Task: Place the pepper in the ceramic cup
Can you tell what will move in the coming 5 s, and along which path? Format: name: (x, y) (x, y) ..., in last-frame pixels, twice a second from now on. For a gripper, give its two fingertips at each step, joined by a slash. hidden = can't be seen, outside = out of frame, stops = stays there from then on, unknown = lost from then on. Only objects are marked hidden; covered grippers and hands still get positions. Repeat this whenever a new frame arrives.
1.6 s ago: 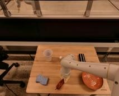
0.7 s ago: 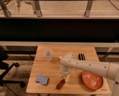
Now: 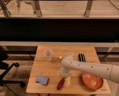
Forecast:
dried red pepper: (61, 84) (61, 84) (61, 84) (60, 84) (60, 84) (60, 85) (60, 84) (60, 83) (60, 81) (60, 77) (61, 74)
robot's right gripper: (67, 84)/(57, 74) (67, 85)/(57, 75) (66, 85)/(57, 77) (64, 84)/(58, 78) (64, 83)/(58, 79) (62, 82)/(60, 81) (63, 82)/(60, 80) (61, 79)/(61, 78) (61, 77)/(60, 76) (63, 74)/(61, 73) (62, 70)/(61, 70)

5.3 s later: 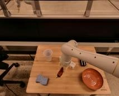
dried red pepper: (60, 72) (61, 68) (60, 63) (58, 60) (57, 58) (53, 55) (50, 53) (48, 54) (48, 54) (47, 54) (47, 55)
robot's right gripper: (62, 69)/(61, 68) (62, 65)/(61, 64) (62, 61)/(61, 60) (60, 58)/(59, 57) (58, 55)/(57, 54) (55, 52)/(54, 52) (51, 51)/(50, 50) (49, 51)/(48, 50) (49, 51)/(48, 51) (48, 52)/(47, 51) (47, 52)/(46, 51)

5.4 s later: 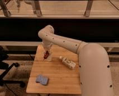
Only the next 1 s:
robot's right gripper: (48, 52)/(47, 51) (48, 52)/(47, 51) (50, 52)/(46, 50)

